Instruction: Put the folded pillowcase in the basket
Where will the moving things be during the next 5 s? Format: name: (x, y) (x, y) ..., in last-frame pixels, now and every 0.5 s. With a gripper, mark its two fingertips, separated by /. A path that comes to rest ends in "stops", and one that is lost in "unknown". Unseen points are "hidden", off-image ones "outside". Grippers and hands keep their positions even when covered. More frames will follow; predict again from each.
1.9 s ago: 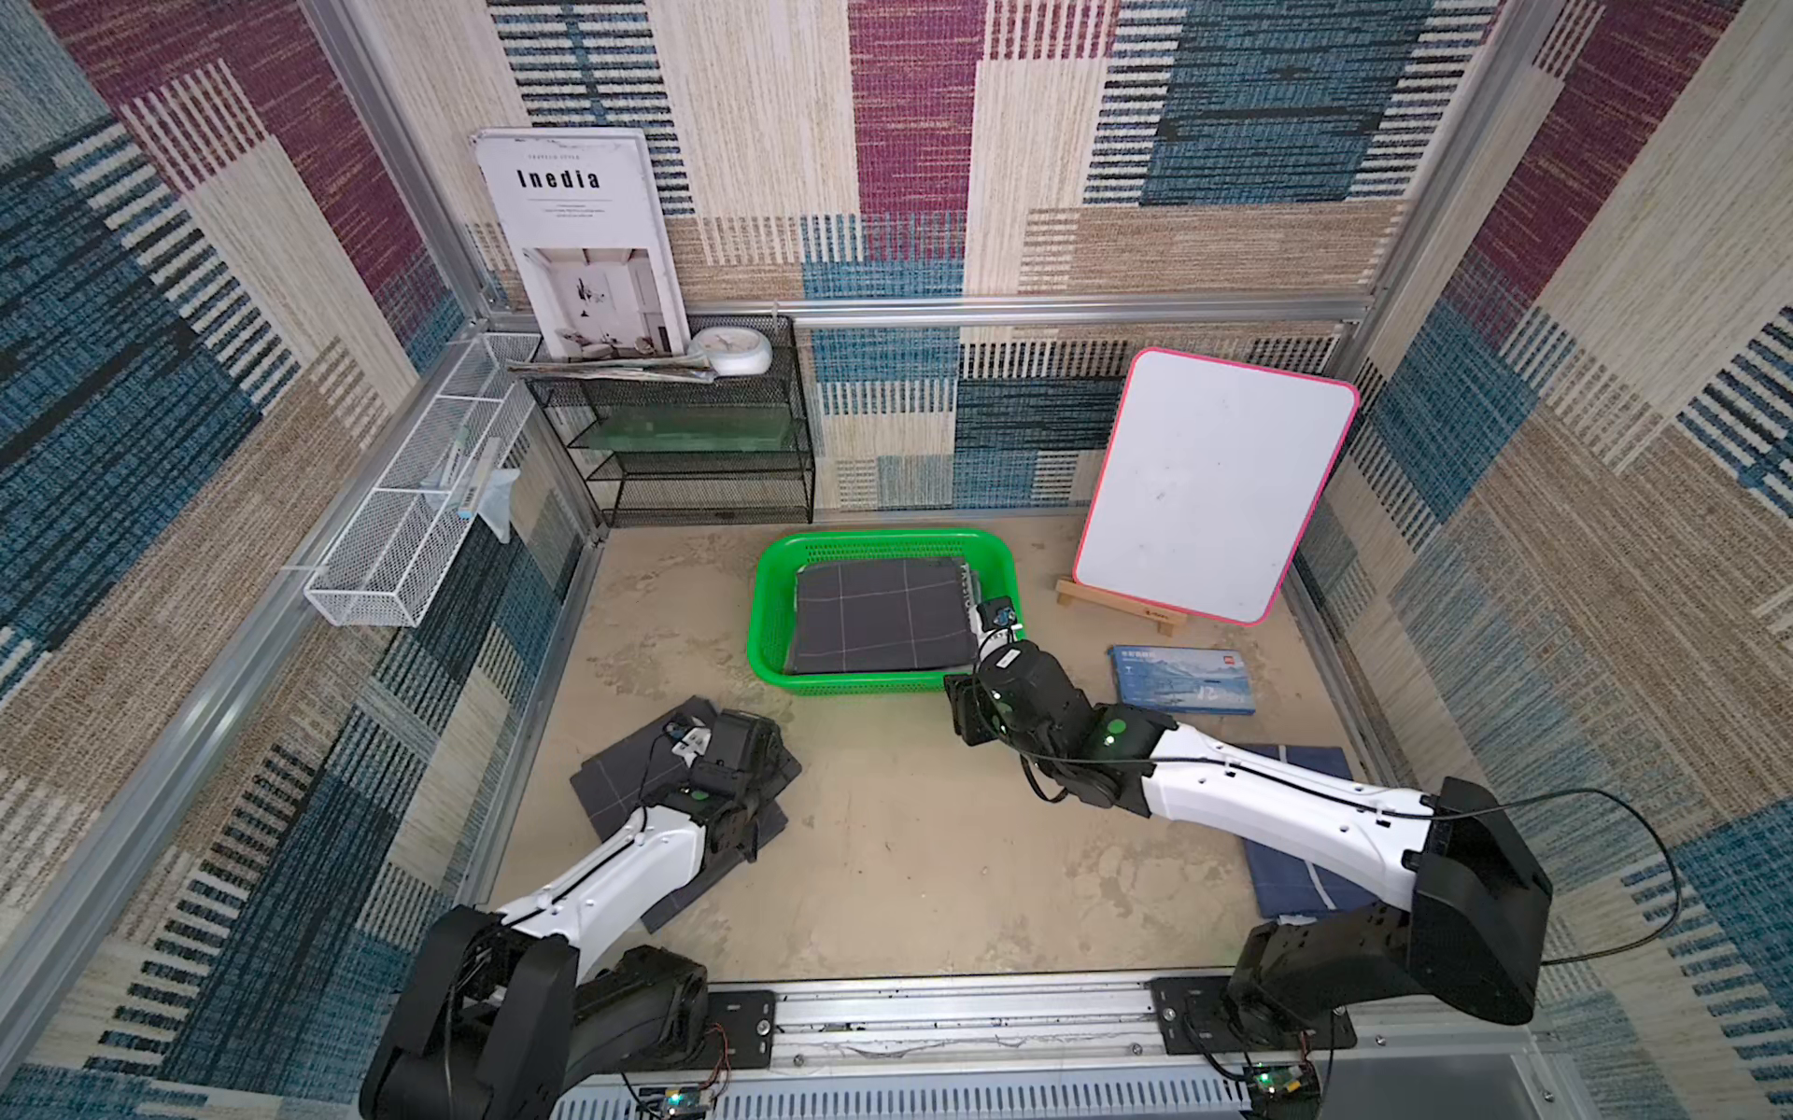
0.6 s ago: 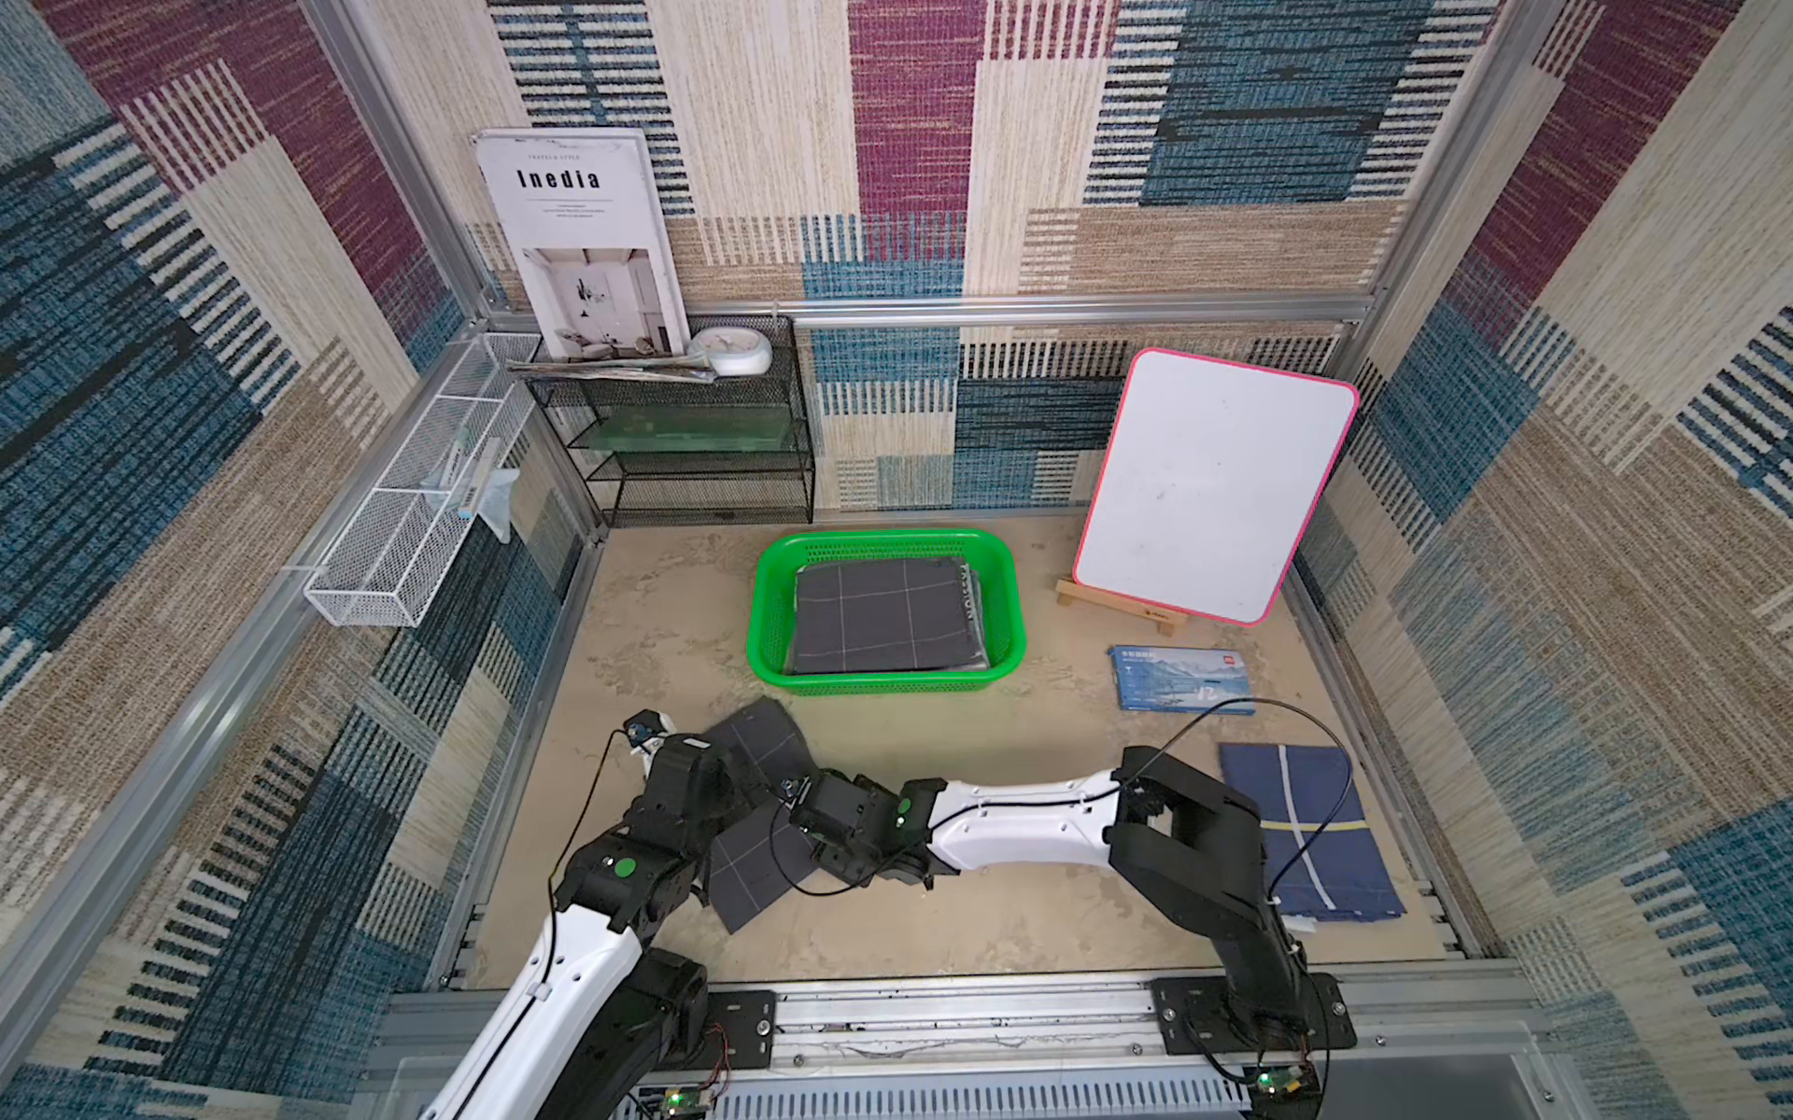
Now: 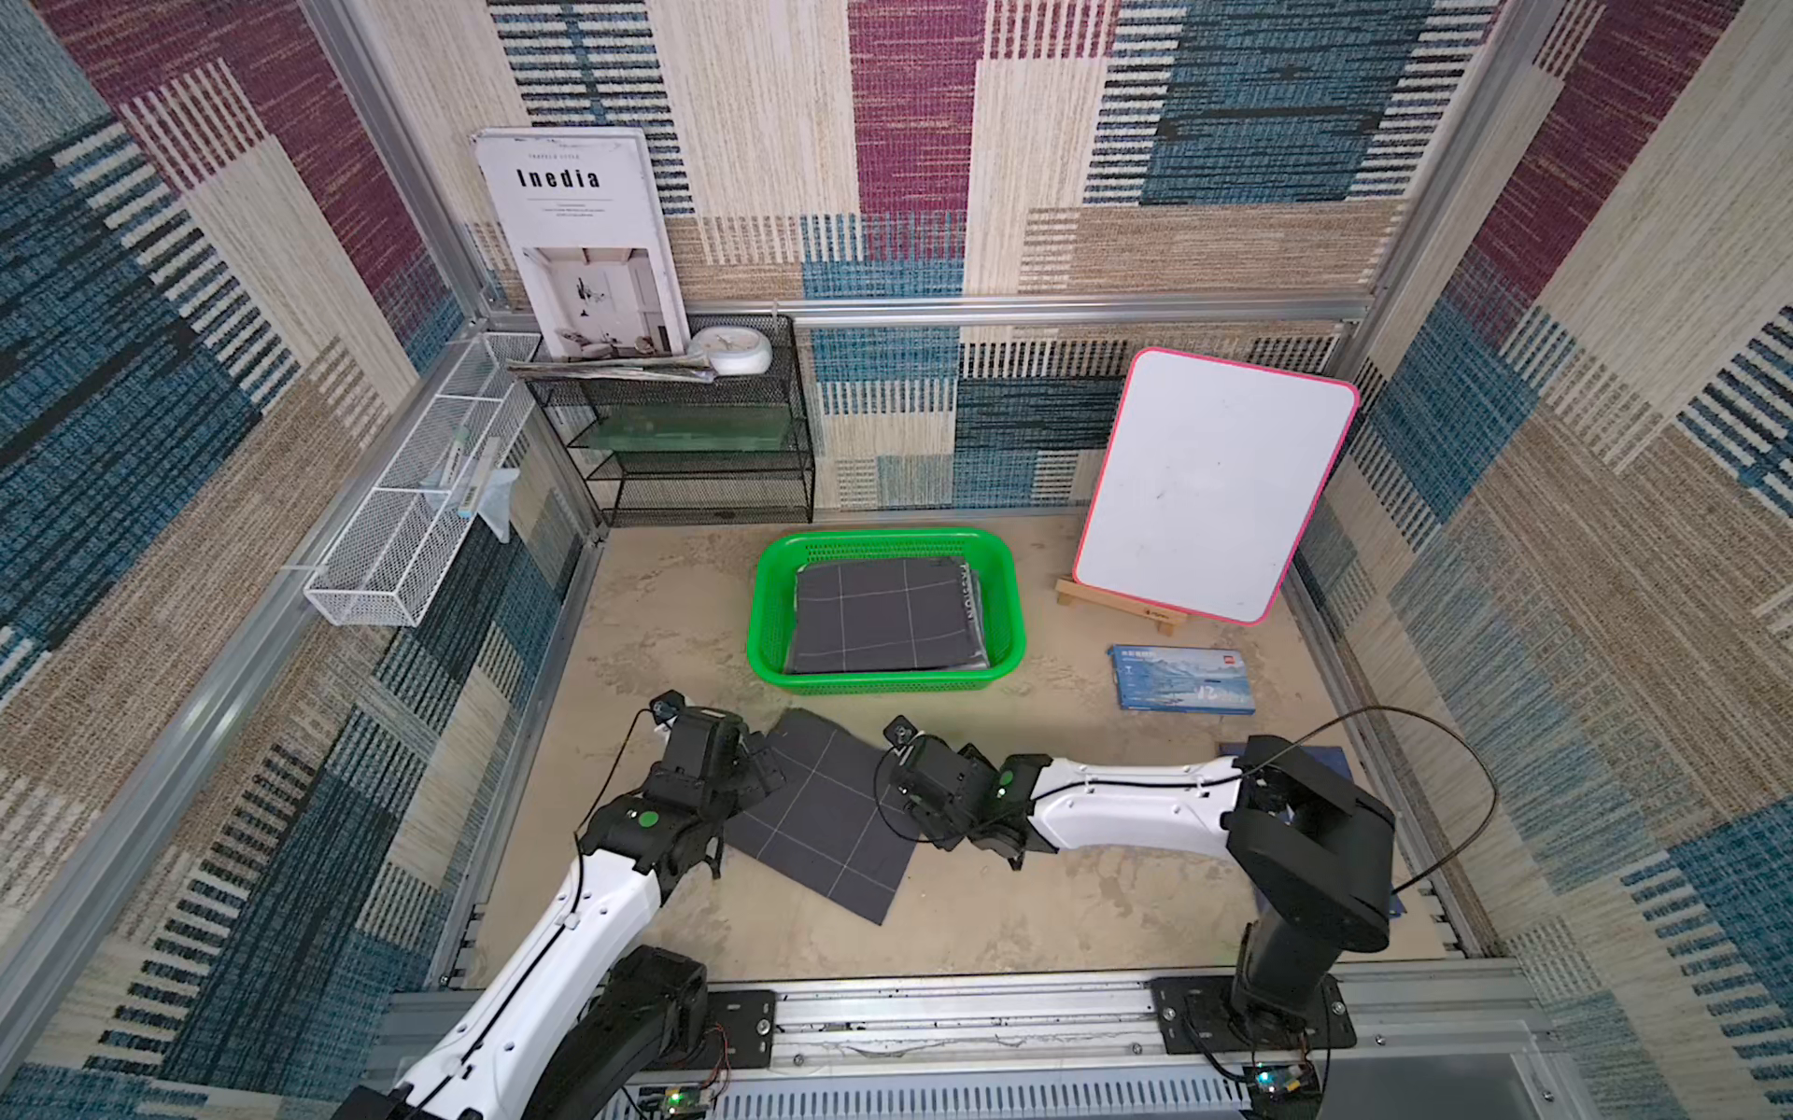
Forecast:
dark grey checked pillowcase: (826, 812) (826, 812) (865, 798) (888, 790) (888, 790) (886, 794) (879, 757) (884, 665) (881, 601) stops
robot's left gripper: (696, 791)/(765, 754) (702, 797)/(768, 757) (711, 798)/(775, 757) (735, 800)/(793, 761) (777, 799)/(823, 773) (809, 785)/(811, 784) (795, 752)/(800, 750) (806, 656)/(811, 654) (816, 581)/(821, 579) (811, 591)/(815, 588) (812, 603)/(818, 599)
robot's right gripper: (923, 805)/(958, 769) (868, 829)/(900, 788) (941, 794)/(979, 761) (962, 740)/(1007, 726) (941, 772)/(980, 763) (944, 772)/(948, 771) (942, 734)/(946, 733) (944, 635)/(948, 633) (938, 566)/(943, 565) (934, 580)/(938, 579) (937, 594)/(942, 593)

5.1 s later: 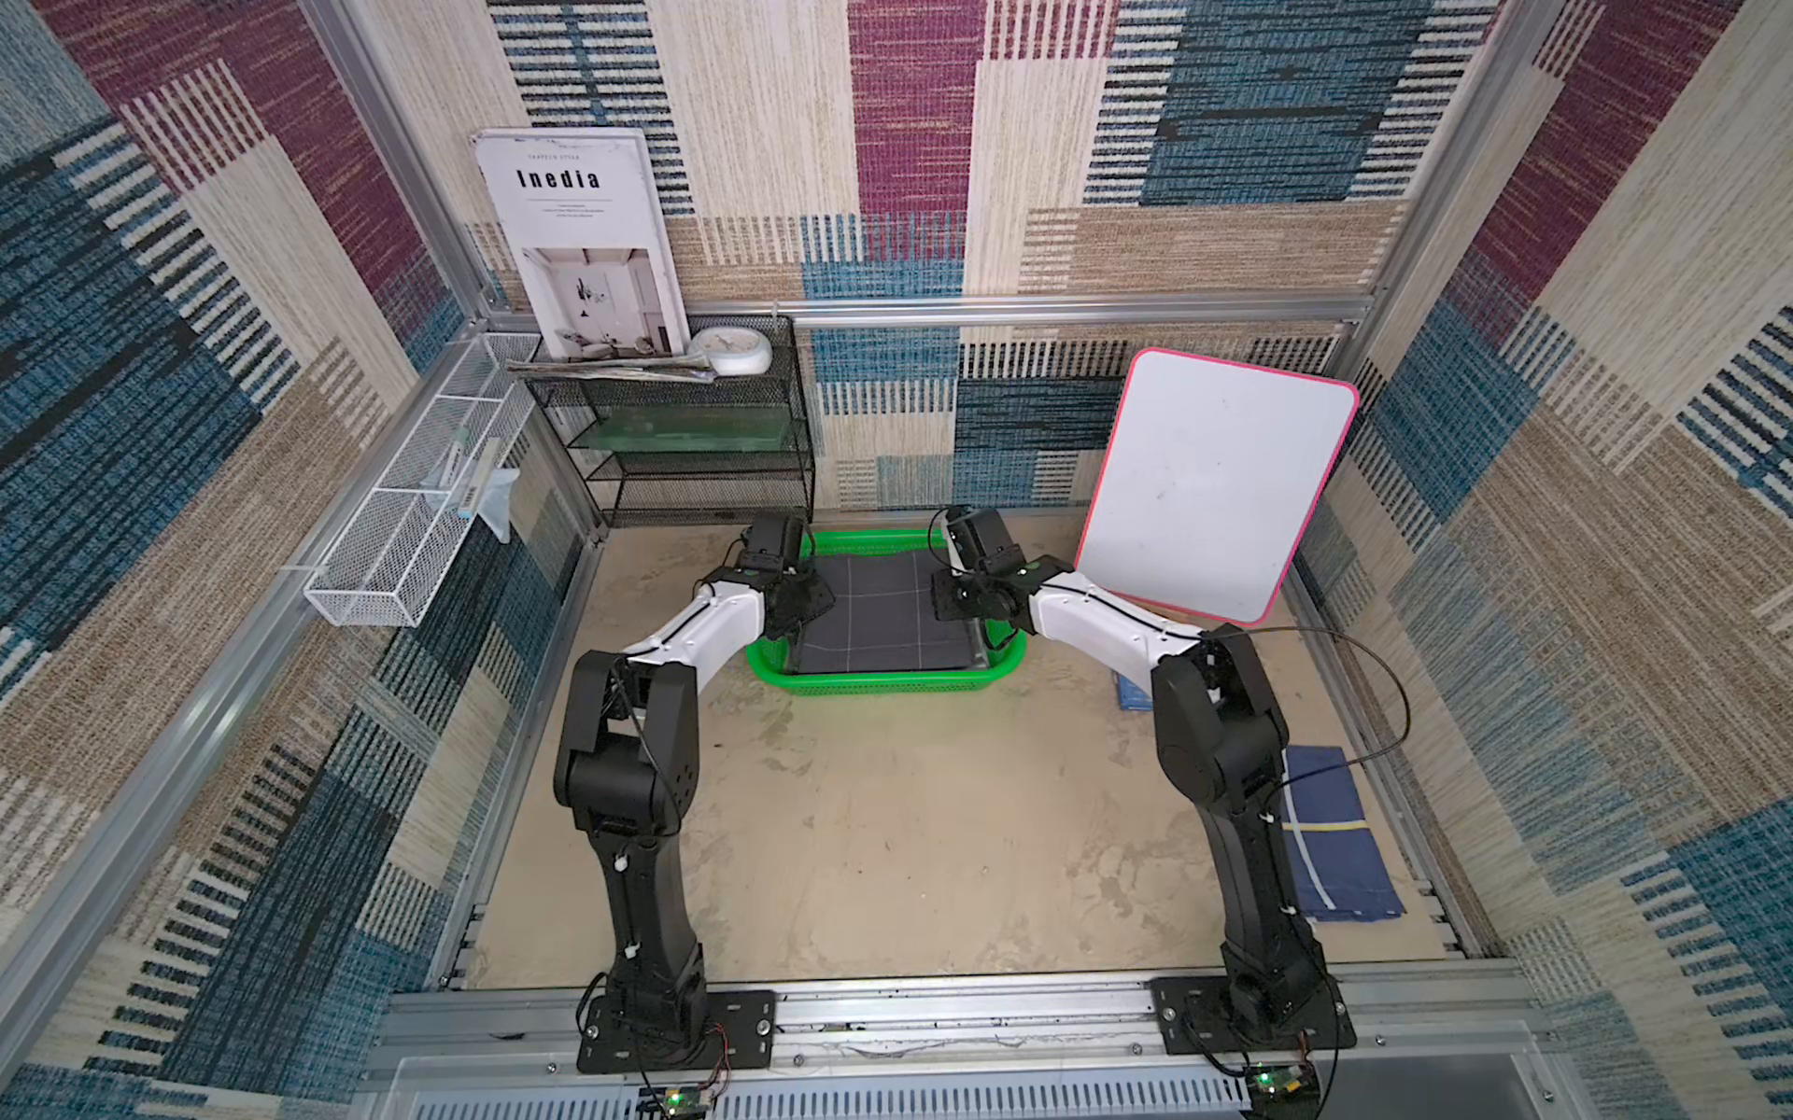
navy striped pillowcase: (1305, 826) (1305, 826) (1305, 826) (1305, 826) (1305, 826) (1305, 826) (1305, 832) (1300, 832) (1269, 823) (1264, 820) (1151, 806)
robot's left gripper: (803, 608)/(823, 595) (813, 599)/(851, 580) (826, 622)/(860, 604) (780, 663)/(827, 638) (716, 759)/(779, 729) (711, 760)/(777, 730) stops
robot's right gripper: (934, 592)/(953, 590) (906, 582)/(937, 576) (915, 605)/(947, 601) (965, 594)/(1004, 588) (1063, 649)/(1113, 651) (1175, 694)/(1237, 727) (1207, 740)/(1258, 786) (1175, 745)/(1222, 783) (1129, 717)/(1182, 746) (1154, 733)/(1205, 762) (1039, 741)/(1088, 759)

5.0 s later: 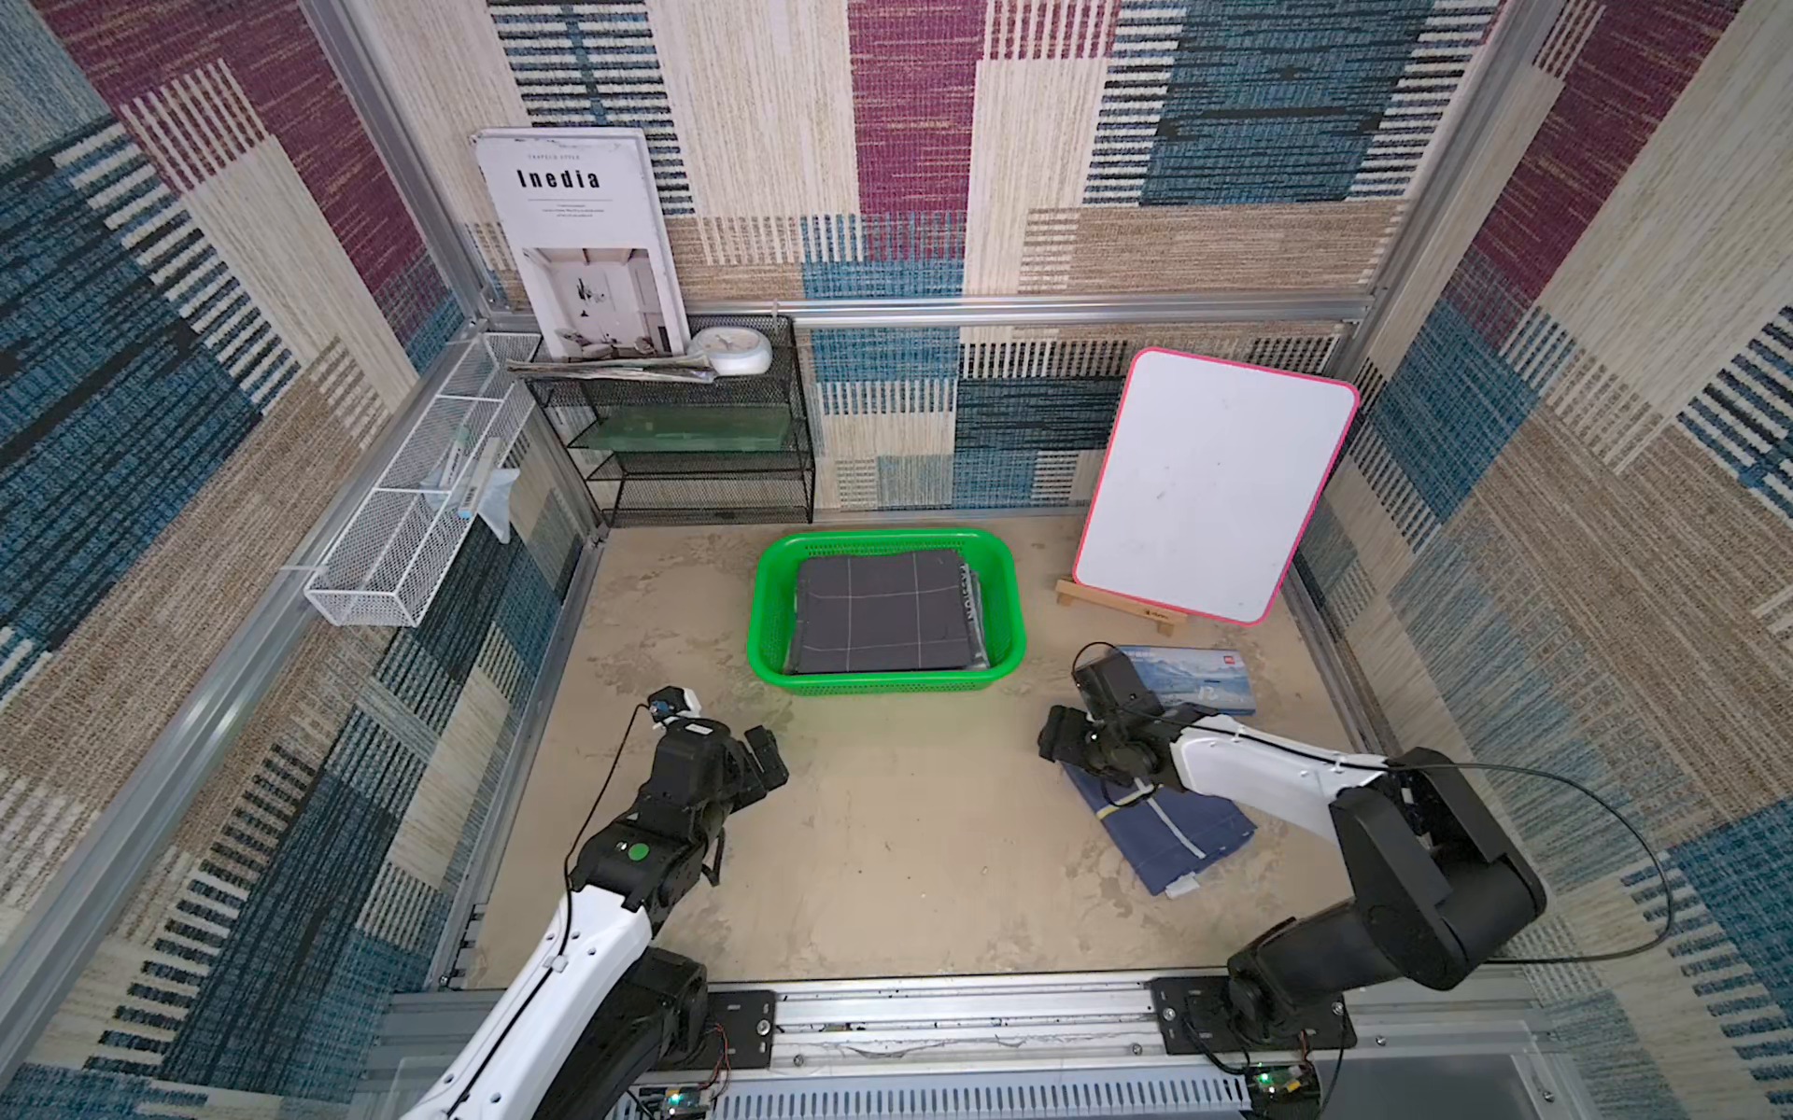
navy striped pillowcase: (1151, 806) (1070, 804) (1050, 805) (985, 808) (960, 800) (927, 798) (927, 798) (922, 799) (908, 800) (894, 739) (887, 652)
robot's left gripper: (702, 769)/(770, 737) (708, 769)/(776, 738) (709, 768)/(777, 737) (713, 770)/(781, 740) (734, 767)/(799, 740) (770, 764)/(824, 745) (815, 770)/(862, 760) (839, 781)/(871, 775) (845, 781)/(848, 780) (817, 722)/(820, 721) (808, 614)/(811, 612)
robot's right gripper: (1039, 741)/(1088, 759) (991, 750)/(1047, 753) (973, 768)/(1026, 764) (926, 777)/(979, 759) (910, 786)/(961, 766) (909, 756)/(961, 737) (977, 758)/(1028, 754) (974, 772)/(1002, 771) (967, 776)/(970, 776) (948, 707)/(951, 706) (949, 595)/(952, 595)

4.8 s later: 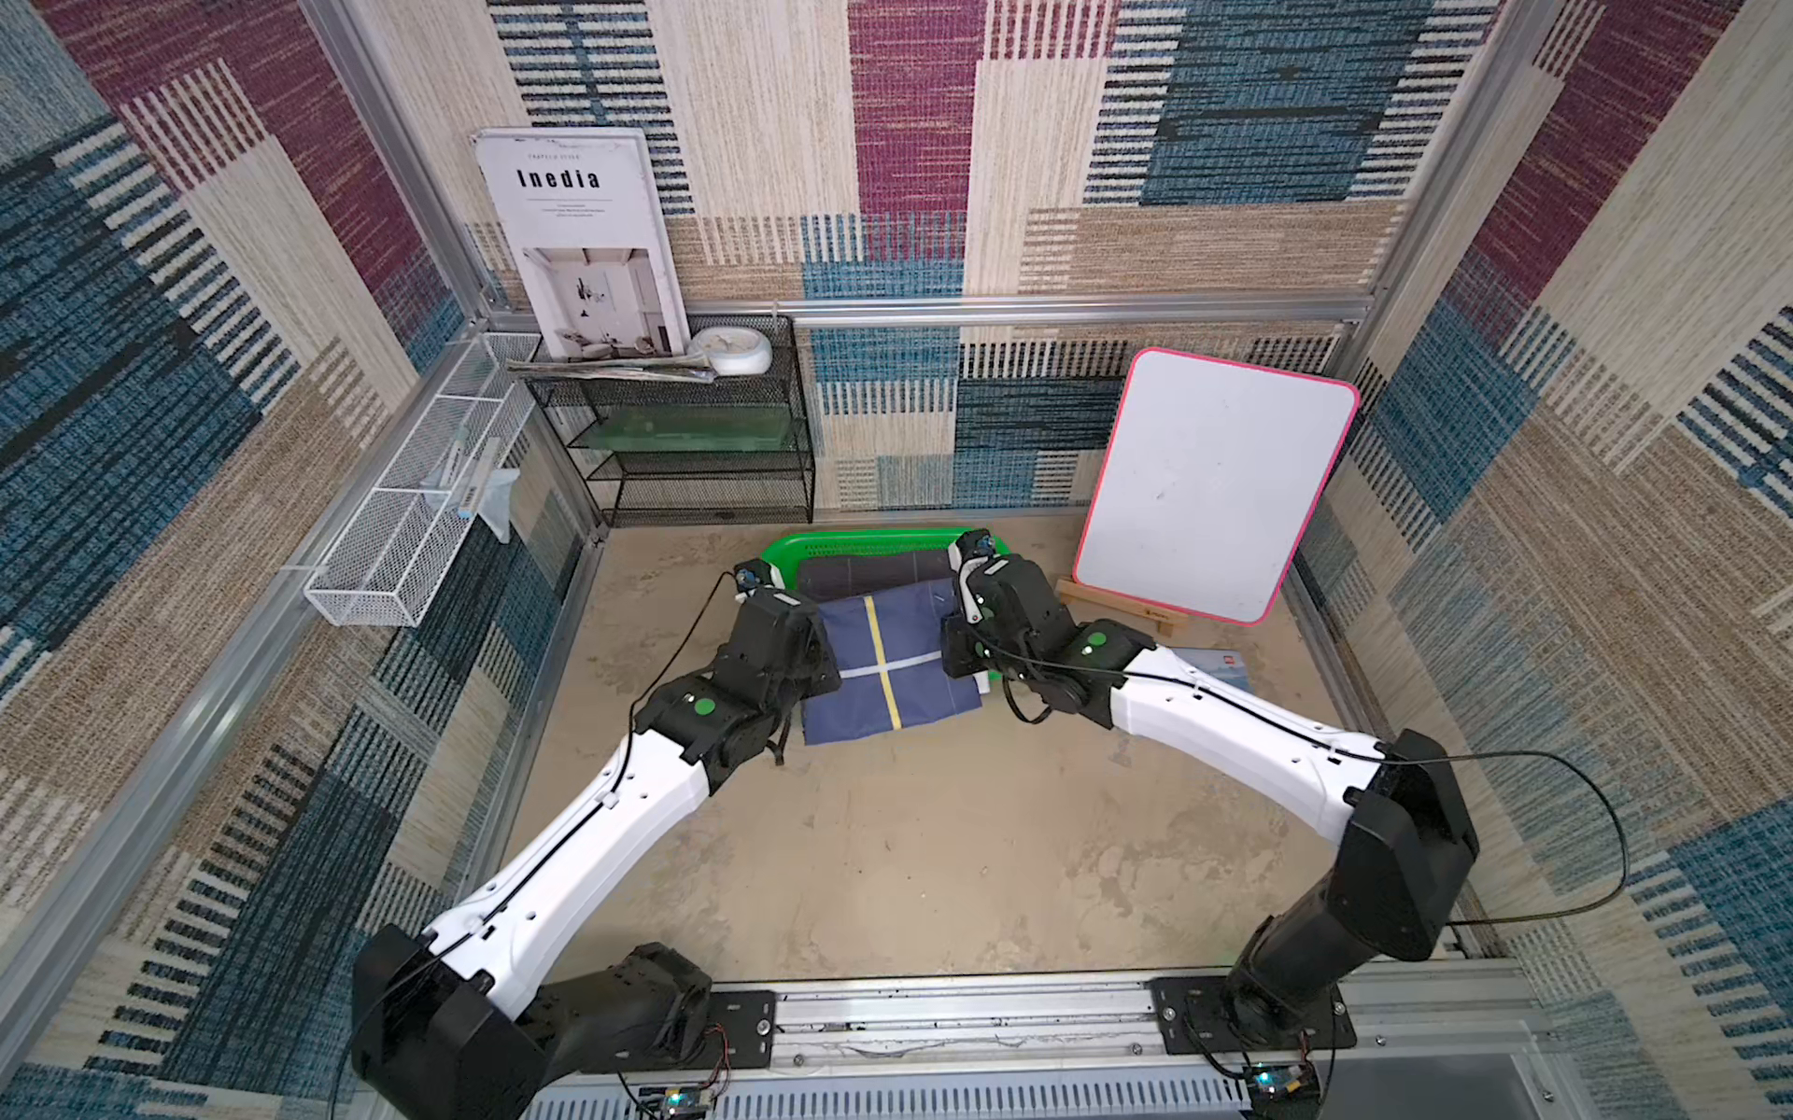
navy striped pillowcase: (888, 661) (884, 636) (880, 611) stops
robot's left gripper: (807, 646)/(811, 645) (801, 573)/(805, 572) (816, 586)/(819, 585) (819, 595)/(822, 593) (805, 588)/(838, 574) (823, 609)/(855, 594) (773, 613)/(828, 589) (678, 662)/(746, 627) (599, 719)/(670, 675) (624, 700)/(698, 673) (642, 701)/(714, 682)
robot's right gripper: (945, 623)/(948, 622) (936, 567)/(939, 566) (935, 582)/(938, 581) (935, 593)/(938, 593) (929, 573)/(956, 569) (914, 597)/(940, 595) (965, 572)/(998, 569) (1048, 578)/(1107, 580) (1140, 605)/(1213, 623) (1186, 645)/(1265, 670) (1216, 659)/(1292, 689)

